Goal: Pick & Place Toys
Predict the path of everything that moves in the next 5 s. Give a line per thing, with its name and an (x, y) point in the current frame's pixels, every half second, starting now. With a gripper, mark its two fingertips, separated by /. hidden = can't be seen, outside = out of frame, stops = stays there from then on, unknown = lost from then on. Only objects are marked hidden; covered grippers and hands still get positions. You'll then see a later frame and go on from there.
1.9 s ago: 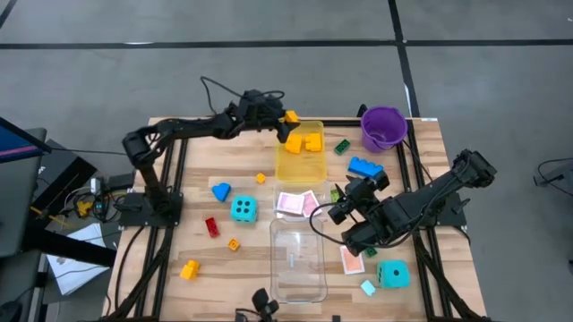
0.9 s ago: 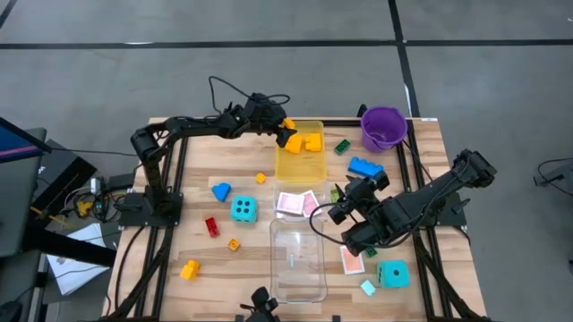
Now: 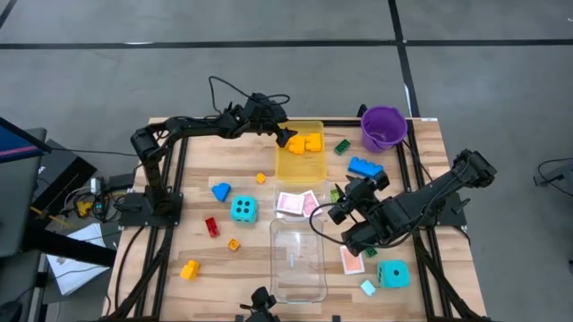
robot's left gripper: (288, 120)/(296, 132) (286, 118)/(292, 132) (258, 135)/(259, 154) (255, 160)/(252, 177) (258, 164)/(258, 179) (260, 162)/(261, 177) (260, 162)/(265, 175) (256, 163)/(261, 177) (258, 173)/(262, 186) stops

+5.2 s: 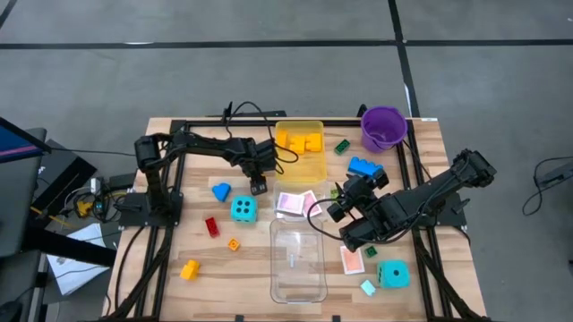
small rounded yellow piece: hidden (262, 163) (265, 155) (285, 139) (296, 121) hidden hidden hidden hidden hidden (283, 170)
robot's left gripper: (260, 175)/(261, 183) (262, 162)/(263, 171) (264, 151)/(266, 160) (285, 136)/(288, 144) (297, 121)/(300, 127) (284, 129)/(286, 135) (285, 129)/(288, 135) (281, 129)/(283, 135) (281, 129)/(284, 136) (282, 131)/(285, 138) (283, 132)/(286, 140)

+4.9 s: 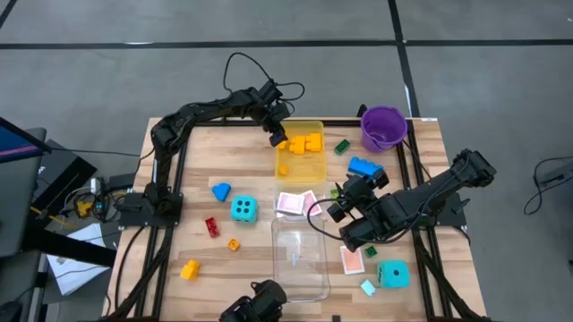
robot's left gripper: (283, 132)/(286, 140) (283, 130)/(286, 138) (270, 142)/(271, 151) (250, 169)/(248, 181) (236, 230)/(228, 242) (233, 250)/(225, 263) (239, 241)/(233, 254) stops

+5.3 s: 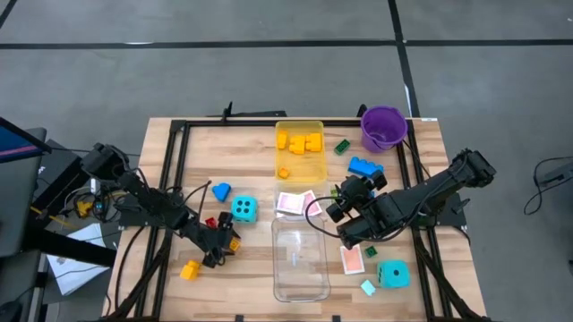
small square yellow brick: (234, 244) (234, 246) (239, 247) (248, 226) (271, 170) (281, 145) (288, 132) (289, 135) (290, 136) hidden (285, 163)
robot's left gripper: (239, 239)/(234, 255) (237, 243)/(235, 251) (244, 246)/(241, 254) (251, 226)/(249, 236) (274, 167)/(274, 176) (289, 121)/(291, 127) (290, 129)/(291, 135) (290, 135)/(290, 141) (291, 135)/(292, 141) (288, 131)/(289, 139) (288, 129)/(288, 137)

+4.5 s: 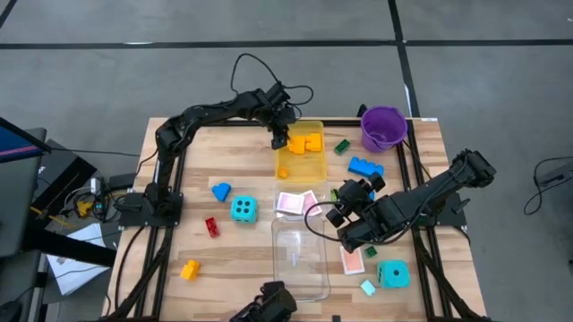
robot's left gripper: (287, 131)/(288, 139) (288, 129)/(288, 137) (267, 142)/(265, 153) (231, 188)/(229, 202) (213, 225)/(204, 243) (217, 225)/(207, 240) (202, 240)/(198, 257) (185, 253)/(193, 267) (182, 264)/(193, 277) (182, 267)/(192, 278) (186, 271)/(190, 276)

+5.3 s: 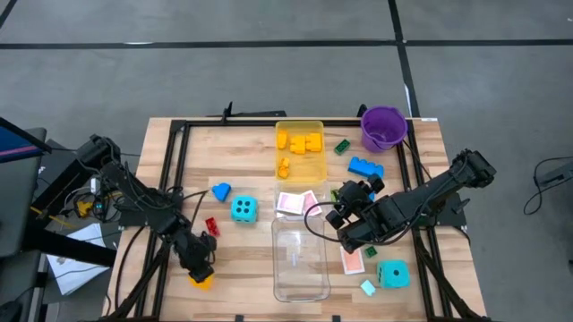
large yellow toy block: (201, 279) (230, 260) (259, 241) (280, 157) (292, 137) (294, 136) (294, 134) (294, 134) (294, 135) (295, 150) (291, 180)
robot's left gripper: (198, 277)/(202, 282) (234, 275)/(233, 279) (259, 238)/(257, 243) (279, 150)/(279, 156) (291, 133)/(290, 139) (293, 133)/(291, 140) (289, 126)/(286, 132) (291, 128)/(289, 134) (294, 128)/(291, 134) (295, 145)/(292, 152) (290, 183)/(286, 190)
robot's right gripper: (334, 191)/(343, 184) (334, 191)/(343, 184) (334, 191)/(343, 184) (334, 191)/(343, 183) (334, 191)/(343, 183) (334, 190)/(343, 182) (334, 187)/(343, 180) (334, 187)/(343, 180) (333, 188)/(342, 180) (332, 178)/(341, 171) (317, 188)/(331, 175)

